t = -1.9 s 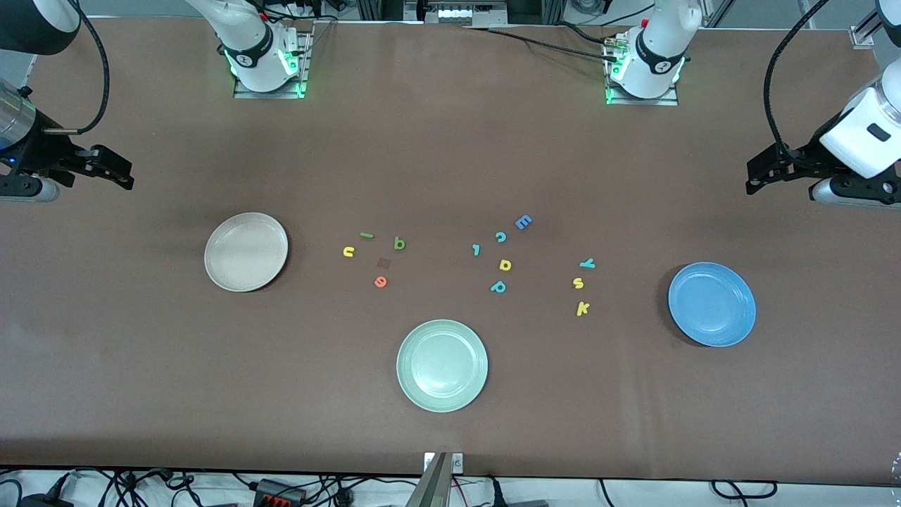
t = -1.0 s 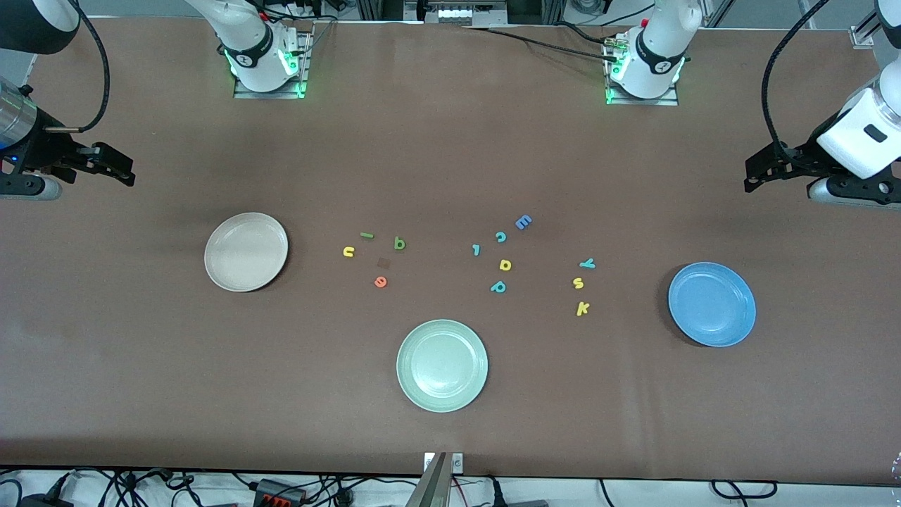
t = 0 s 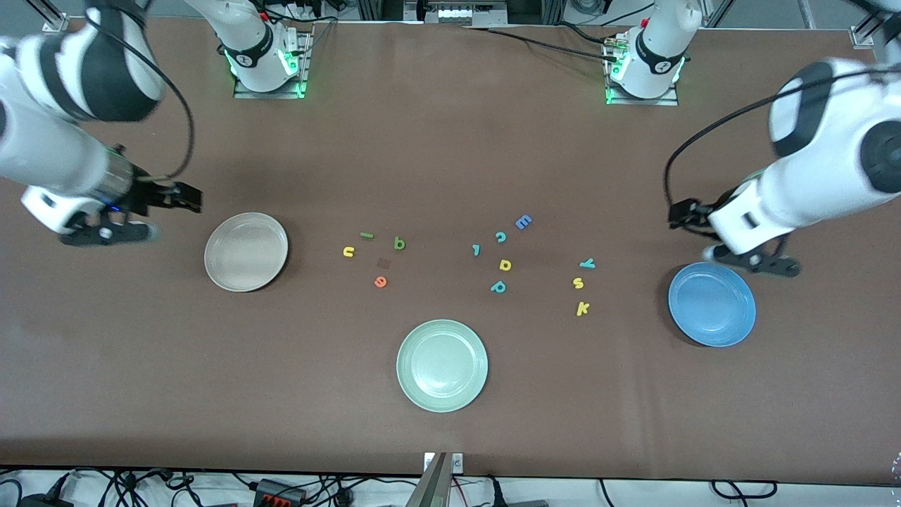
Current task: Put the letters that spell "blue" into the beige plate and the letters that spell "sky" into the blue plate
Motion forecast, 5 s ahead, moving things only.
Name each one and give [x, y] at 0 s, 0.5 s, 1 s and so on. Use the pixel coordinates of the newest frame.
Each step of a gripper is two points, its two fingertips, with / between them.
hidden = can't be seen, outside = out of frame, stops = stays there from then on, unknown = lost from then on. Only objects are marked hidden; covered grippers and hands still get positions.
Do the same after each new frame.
yellow letter k: [583, 308] hidden hidden hidden hidden hidden hidden hidden hidden hidden [684, 297]
robot's left gripper: [674, 224]/[721, 233] [608, 284]/[649, 293] [567, 302]/[603, 312] [573, 307]/[597, 314] [572, 306]/[591, 311] [573, 307]/[582, 310] [616, 307]/[626, 309] [691, 300]/[702, 302] [684, 296]/[707, 299] [618, 291]/[657, 290] [571, 288]/[607, 282]
robot's right gripper: [149, 212]/[197, 209] [257, 242]/[298, 236] [310, 247]/[347, 242] [323, 248]/[353, 248] [334, 249]/[360, 251] [337, 251]/[361, 252] [339, 251]/[359, 253] [343, 253]/[353, 254] [283, 256]/[294, 257] [243, 246]/[253, 247] [227, 257]/[256, 255]

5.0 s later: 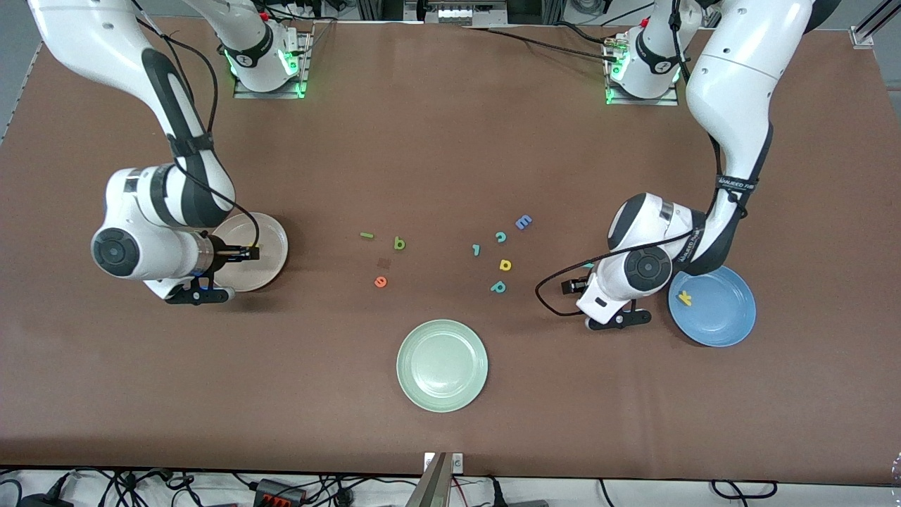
robot's left gripper: [571, 288]/[608, 282] [572, 286]/[596, 282] [573, 283]/[587, 281] [587, 286]/[596, 285] [654, 283]/[664, 282] [711, 284]/[721, 284] [684, 282]/[716, 285] [609, 276]/[646, 268] [585, 260]/[624, 258] [592, 249]/[626, 268] [580, 241]/[607, 267]
robot's right gripper: [228, 256]/[255, 255] [285, 260]/[320, 240] [342, 254]/[357, 235] [351, 250]/[362, 230] [361, 247]/[370, 227] [363, 242]/[370, 225] [364, 238]/[368, 229] [358, 240]/[360, 237] [276, 250]/[279, 247] [240, 239]/[244, 236] [246, 241]/[254, 235]

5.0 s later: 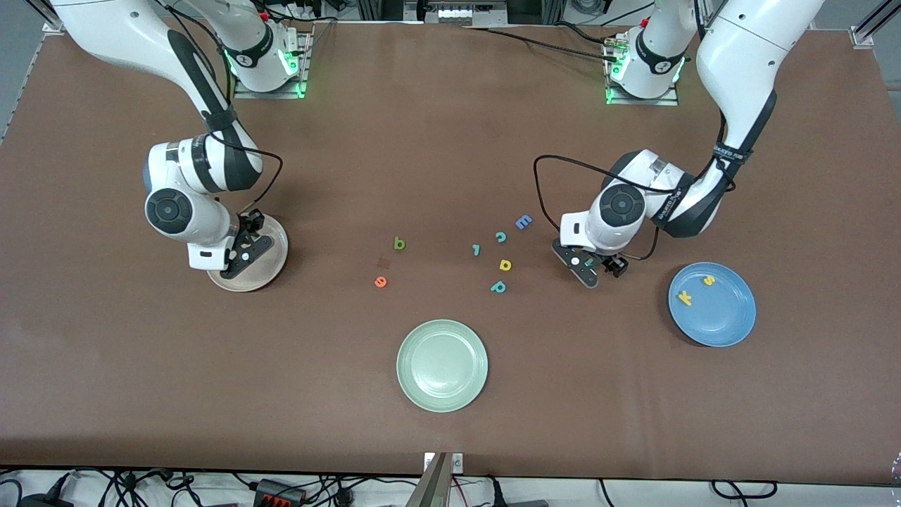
teal letter y: hidden hidden hidden hidden [600, 268] hidden hidden hidden [705, 311] stops
robot's left gripper: [580, 242]/[606, 268] [586, 254]/[601, 280] [588, 261]/[595, 276] [589, 265]/[593, 273] [613, 263]/[618, 272] [679, 277]/[685, 287] [716, 297]/[724, 308] [723, 297]/[749, 329] [732, 277]/[772, 308] [707, 254]/[760, 268] [762, 209]/[819, 212]
robot's right gripper: [247, 241]/[255, 235] [258, 260]/[285, 241] [327, 260]/[362, 244] [361, 249]/[398, 249] [382, 240]/[416, 242] [388, 241]/[410, 243] [391, 245]/[410, 246] [395, 248]/[407, 249] [388, 256]/[399, 257] [305, 266]/[317, 267] [246, 257]/[257, 256]

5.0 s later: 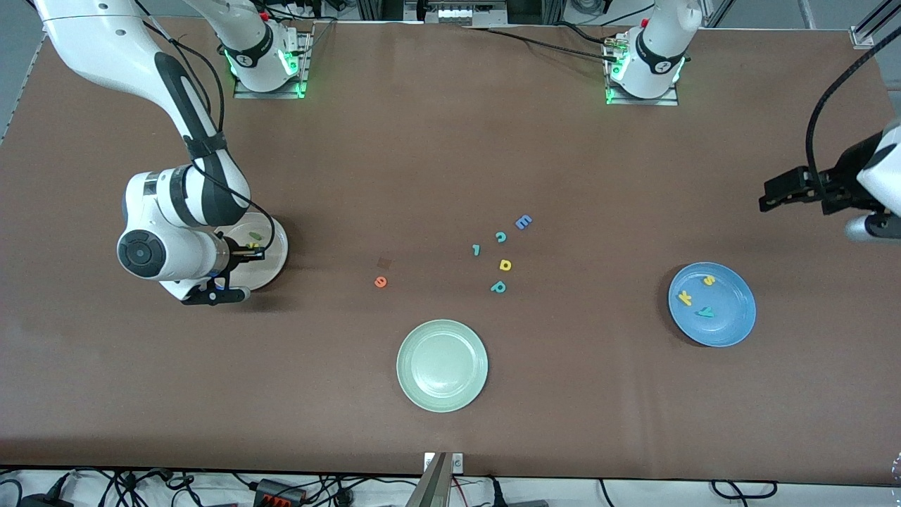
robot's left gripper: [763, 206]/[820, 209] [752, 198]/[807, 200] [739, 193]/[793, 195] [750, 186]/[805, 188] [752, 187]/[808, 189] [756, 185]/[812, 187] [756, 185]/[813, 186] [750, 184]/[807, 186] stops
robot's right gripper: [245, 256]/[256, 255] [236, 249]/[247, 248] [219, 253]/[244, 251] [259, 269]/[298, 260] [332, 286]/[367, 271] [365, 287]/[387, 276] [367, 290]/[389, 279] [372, 291]/[391, 281] [373, 293]/[384, 287] [308, 292]/[320, 288] [257, 257]/[269, 255]

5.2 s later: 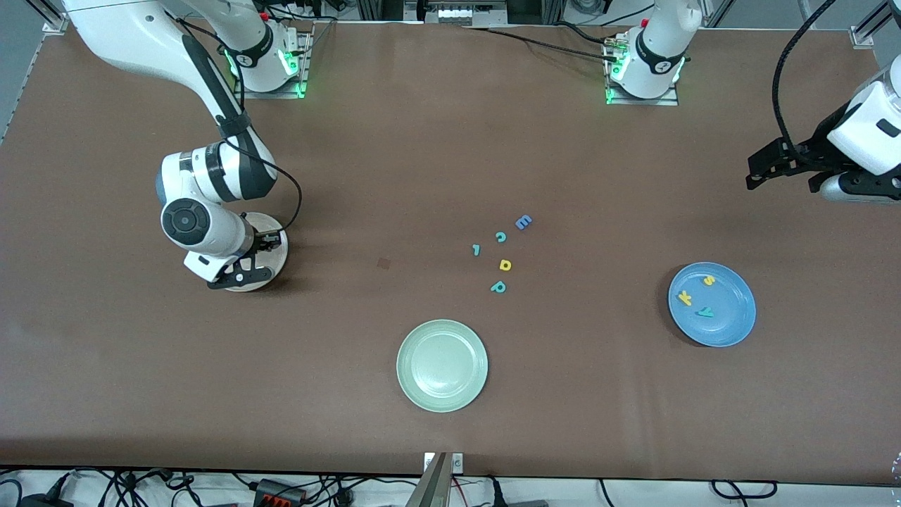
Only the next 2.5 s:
robot's left gripper: [750, 184]/[808, 187] [751, 186]/[809, 188] [745, 201]/[802, 204] [752, 206]/[809, 208] stops
robot's right gripper: [256, 250]/[267, 248] [246, 252]/[268, 248] [177, 265]/[225, 261] [121, 270]/[172, 271] [64, 244]/[116, 250] [31, 205]/[86, 211]

